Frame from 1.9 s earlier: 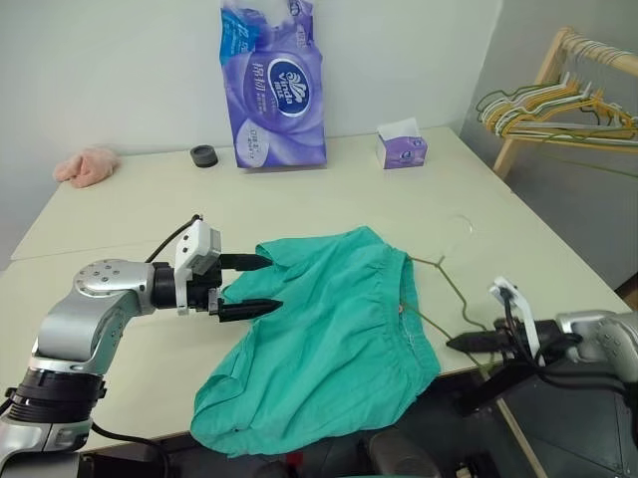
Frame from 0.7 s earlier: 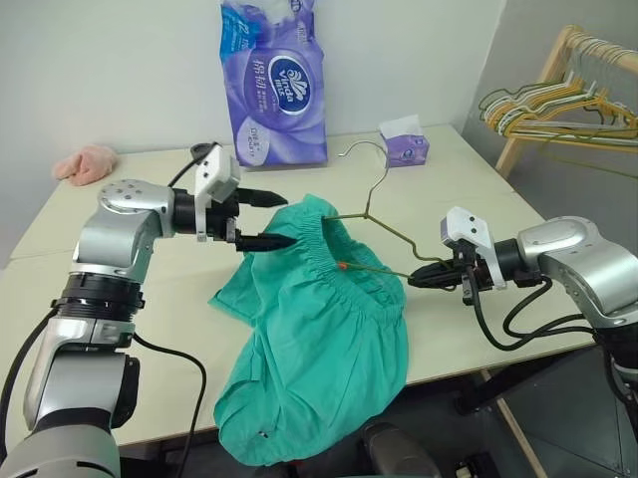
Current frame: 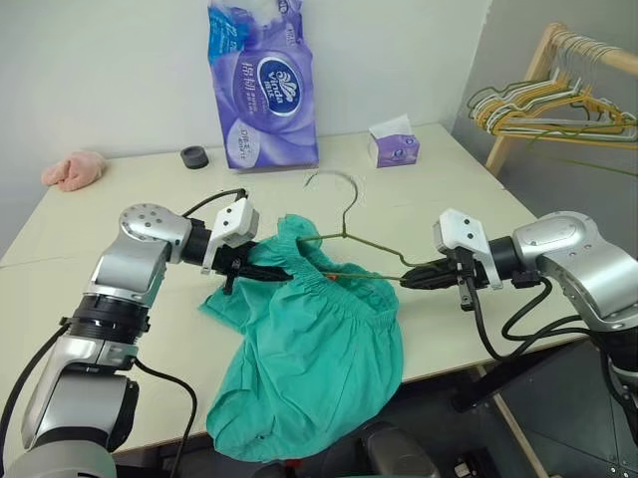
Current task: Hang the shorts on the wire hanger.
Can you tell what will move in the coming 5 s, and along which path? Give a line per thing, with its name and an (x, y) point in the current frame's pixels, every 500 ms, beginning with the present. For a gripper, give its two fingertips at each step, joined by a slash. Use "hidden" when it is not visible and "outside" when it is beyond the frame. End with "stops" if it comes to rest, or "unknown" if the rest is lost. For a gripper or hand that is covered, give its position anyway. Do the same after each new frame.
green shorts: (305, 344) (306, 345) (305, 340) (303, 337) (309, 333) (326, 324) (339, 325) (344, 327) (355, 322) (361, 329) (358, 330)
olive green wire hanger: (349, 247) (349, 243) (340, 223) (335, 215) (326, 204) (312, 204) (307, 227) (303, 250) (321, 256) (329, 261) (330, 263)
left gripper: (287, 265)/(293, 277) (293, 278)/(298, 285) (289, 266)/(294, 271) (287, 261)/(291, 266) (281, 254)/(285, 258) (268, 258)/(272, 262) (257, 277)/(262, 281) (249, 285)/(253, 290) (264, 287)/(268, 292) (273, 290)/(277, 295) (275, 293)/(279, 298)
right gripper: (402, 278)/(400, 284) (408, 270)/(410, 291) (405, 278)/(399, 307) (373, 304)/(359, 333) (382, 294)/(372, 305) (403, 266)/(399, 269) (414, 261)/(410, 264) (409, 260)/(406, 263) (379, 245)/(375, 258) (390, 240)/(385, 279) (384, 252)/(381, 285)

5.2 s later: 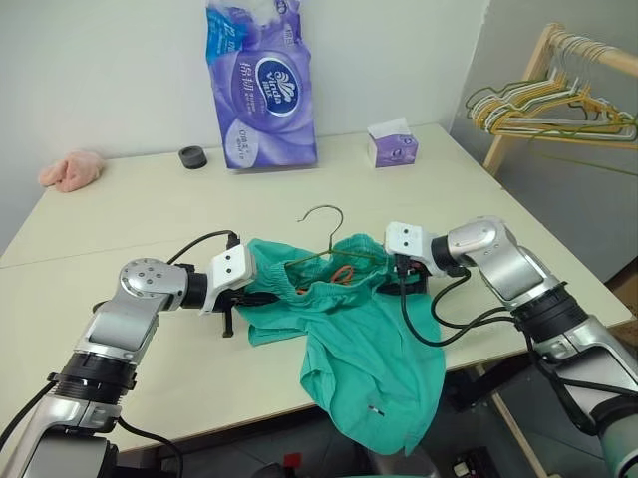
green shorts: (357, 331) (356, 332) (355, 330) (351, 329) (346, 323) (345, 325) (346, 324) (366, 306) (444, 269) (522, 232) (574, 206)
olive green wire hanger: (330, 264) (328, 267) (331, 265) (335, 262) (340, 258) (345, 256) (354, 243) (374, 221) hidden hidden hidden
left gripper: (275, 294)/(279, 299) (277, 292)/(281, 297) (256, 270)/(267, 290) (246, 260)/(258, 283) (249, 258)/(255, 269) (251, 258)/(254, 263) (228, 245)/(239, 256) (219, 213)/(239, 233) (304, 197)/(321, 231) (388, 181)/(404, 228) (448, 163)/(464, 220)
right gripper: (377, 263)/(375, 290) (372, 275)/(370, 287) (375, 282)/(373, 288) (381, 285)/(379, 291) (391, 289)/(389, 295) (399, 295)/(396, 300) (398, 289)/(395, 294) (404, 275)/(401, 279) outside outside outside

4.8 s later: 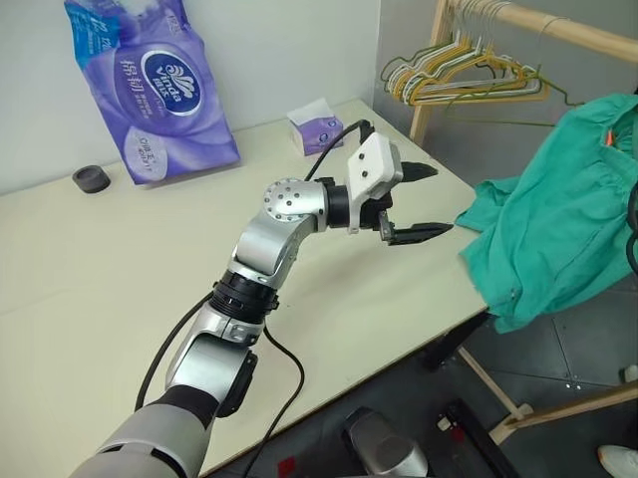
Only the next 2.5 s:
green shorts: (568, 209) (583, 202) (598, 217) (603, 221) (598, 223) (593, 221)
left gripper: (439, 171)/(454, 226) (463, 151)/(478, 212) (490, 151)/(502, 216) (513, 161)/(525, 224) (500, 160)/(513, 219) (491, 159)/(504, 215)

